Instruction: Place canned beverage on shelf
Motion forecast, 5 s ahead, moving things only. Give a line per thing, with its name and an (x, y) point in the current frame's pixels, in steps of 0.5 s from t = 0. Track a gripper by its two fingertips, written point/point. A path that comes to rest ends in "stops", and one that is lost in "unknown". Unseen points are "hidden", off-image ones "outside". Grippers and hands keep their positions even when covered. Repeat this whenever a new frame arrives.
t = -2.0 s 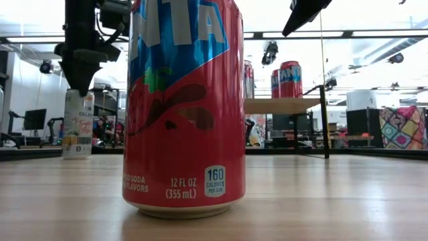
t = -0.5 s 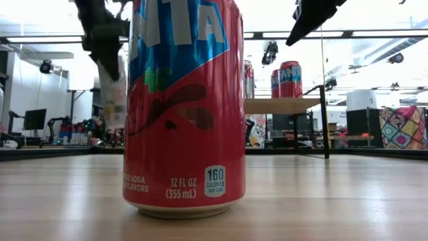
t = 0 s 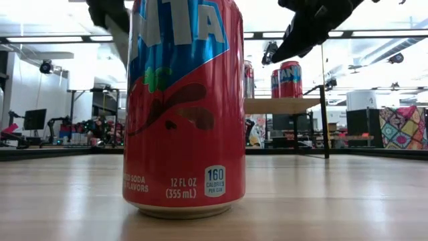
tall white Celsius can: (132, 46) hidden hidden hidden hidden hidden (234, 47) (253, 33) (275, 8) (274, 11) (283, 5)
robot's left gripper: (137, 45)/(138, 35) (172, 43)/(175, 32) (186, 35)/(190, 22) (186, 36)/(190, 21) (186, 35)/(190, 19) (185, 33)/(188, 18) (205, 22)/(210, 5) (230, 6)/outside outside outside outside
robot's right gripper: (274, 61)/(274, 61) (262, 41)/(262, 41) (273, 26)/(273, 26) (274, 3)/(274, 3) (274, 2)/(274, 2) outside/(267, 10) outside/(252, 20) outside/(249, 22) (265, 3)/(248, 27) (263, 14)/(251, 28) outside/(265, 11)

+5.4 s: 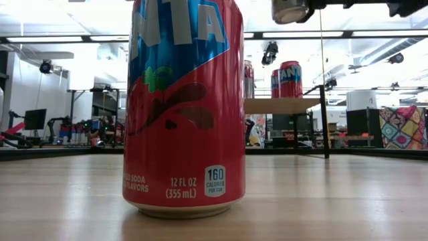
tall white Celsius can: (290, 0) (272, 1) (270, 3) (271, 5) (254, 29) (258, 33) (261, 36) (263, 36) (275, 33) (276, 46) (272, 58)
robot's left gripper: outside outside outside outside (253, 9)/(266, 3) (257, 17)/(271, 9) (258, 18)/(272, 10) (257, 18)/(274, 7) (248, 20)/(268, 9) (225, 9)/(242, 1) outside
robot's right gripper: outside outside/(251, 2) outside/(251, 7) outside/(251, 9) (269, 1)/(270, 15) outside/(264, 10) (245, 0)/(251, 13) outside/(250, 5) outside/(265, 6) (259, 19)/(268, 26) (255, 37)/(265, 42)

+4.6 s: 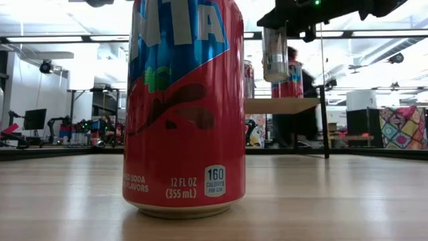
tall white Celsius can: (276, 50) (271, 60) (268, 68) stops
robot's left gripper: (217, 6)/outside outside outside stops
robot's right gripper: (259, 25)/(267, 31) (254, 42)/(264, 46) (252, 46)/(262, 50) (254, 48)/(264, 52) (254, 49)/(265, 52) stops

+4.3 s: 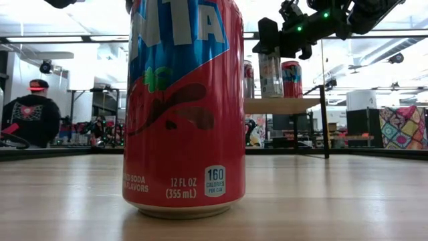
robot's right gripper: (255, 51)/(266, 54) (255, 52)/(265, 54) (255, 52)/(265, 55) (254, 52)/(266, 55) (253, 50)/(267, 55) (259, 29)/(273, 37) (260, 1)/(266, 16) (280, 42)/(282, 44) (278, 43)/(278, 43) (280, 46)/(280, 46) (282, 48)/(282, 48)

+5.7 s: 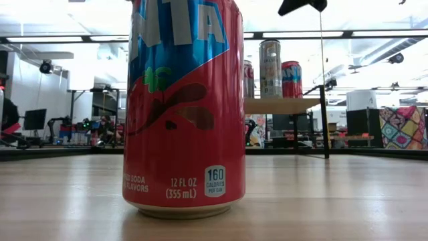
robot's left gripper: outside outside outside (174, 9)/outside (128, 41)/(135, 29) (67, 45)/(71, 34) outside/(2, 50) outside outside outside outside/(16, 107)
robot's right gripper: (279, 16)/(279, 16) (256, 2)/(256, 2) (255, 32)/(255, 32) (262, 32)/(262, 32) (272, 28)/(272, 28) (266, 5)/(266, 5) outside outside outside outside outside

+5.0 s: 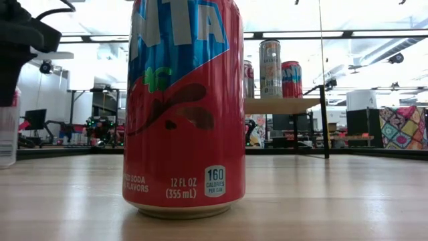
silver Diet Coke can: (2, 125) (53, 113) (61, 117) (65, 120) (65, 121) (66, 121) (67, 121) (68, 121) (68, 120) (88, 121) (94, 121)
robot's left gripper: outside/(16, 107) (64, 101)/(85, 89) (77, 96)/(97, 81) (79, 107)/(101, 97) (80, 106)/(102, 95) (81, 107)/(104, 96) (90, 74)/(106, 65) (31, 56)/(6, 39) (35, 99)/(34, 102) (71, 104)/(71, 104) (94, 79)/(94, 79)
robot's right gripper: outside outside (252, 19)/(252, 19) (250, 19)/(250, 19) (251, 33)/(251, 33) (242, 22)/(242, 22) (226, 29)/(226, 29) (198, 25)/(198, 25) (197, 24)/(197, 24) (198, 27)/(198, 27) (204, 42)/(204, 42)

